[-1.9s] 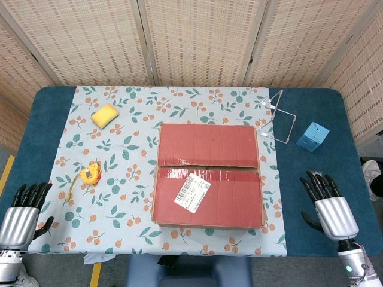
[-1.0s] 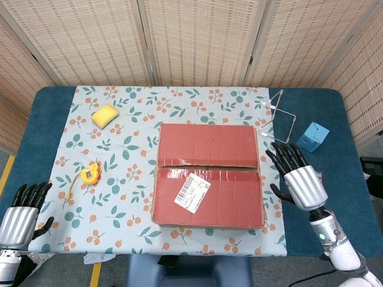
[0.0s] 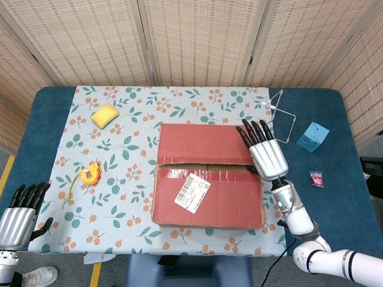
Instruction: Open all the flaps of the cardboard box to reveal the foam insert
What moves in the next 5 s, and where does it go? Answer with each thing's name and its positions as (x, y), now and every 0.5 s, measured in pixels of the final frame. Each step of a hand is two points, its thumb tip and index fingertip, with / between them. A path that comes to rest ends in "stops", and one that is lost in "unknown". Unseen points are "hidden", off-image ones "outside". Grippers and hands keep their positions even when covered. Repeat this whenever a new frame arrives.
left robot hand: (51, 218)/(50, 184) (49, 216)/(46, 182) (42, 211)/(37, 177) (46, 211)/(43, 178) (49, 211)/(47, 179) (49, 212)/(47, 179) (48, 212)/(47, 179) (49, 212)/(47, 179) (49, 211)/(49, 178) (51, 211)/(50, 179) (53, 211)/(52, 179)
right robot hand: (248, 166)/(236, 127) (244, 128)/(240, 91) (248, 99)/(250, 63) (246, 130)/(242, 97) (252, 165)/(246, 139) (256, 174)/(251, 165) (257, 177)/(250, 172) (254, 182)/(246, 176) (257, 190)/(247, 183) (261, 212)/(250, 200) (261, 255)/(254, 240)

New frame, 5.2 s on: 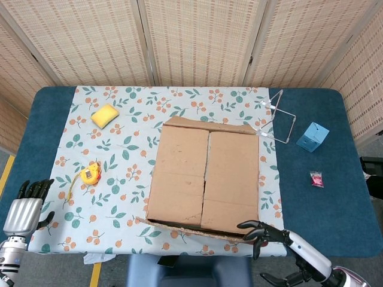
red cardboard box: (205, 179) (205, 186) (205, 187) (205, 194) (205, 193) stops
right robot hand: (261, 274)/(255, 258) (273, 285)/(267, 279) (273, 286)/(255, 262) (283, 286)/(262, 260) (267, 263)/(254, 236) (232, 223)/(230, 199) (209, 197)/(208, 180) (196, 189)/(195, 176) (195, 188)/(194, 178) (200, 186)/(199, 178) (211, 185)/(209, 176)

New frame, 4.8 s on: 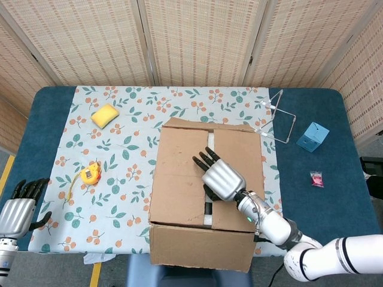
red cardboard box: (206, 192) (208, 192) (217, 194) (226, 196) (218, 196) stops
left robot hand: (50, 212)/(49, 178) (51, 212)/(51, 179) (53, 212)/(54, 180) (56, 212)/(57, 180) (57, 211)/(58, 179) (62, 209)/(64, 178) (85, 205)/(95, 182) (133, 199)/(154, 178) (180, 195)/(203, 177) (215, 188)/(236, 172) (219, 181)/(240, 163)
right robot hand: (205, 185)/(203, 178) (221, 184)/(218, 175) (260, 190)/(260, 179) (301, 198)/(302, 187) (327, 207)/(326, 191) (329, 201)/(322, 177) (337, 204)/(332, 182) outside outside outside outside

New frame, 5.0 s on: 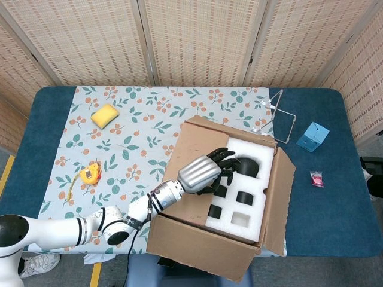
red cardboard box: (218, 196) (218, 196) (218, 196) (218, 196) (218, 195) (214, 192) (214, 192) stops
left robot hand: (219, 181)/(240, 163) (223, 184)/(244, 167) (220, 185)/(242, 166) (217, 185)/(238, 163) (214, 180)/(234, 159) (210, 173)/(228, 153) (202, 164)/(222, 138) (190, 155)/(212, 125) (167, 141)/(187, 109) (140, 126)/(155, 93) (110, 121)/(120, 85)

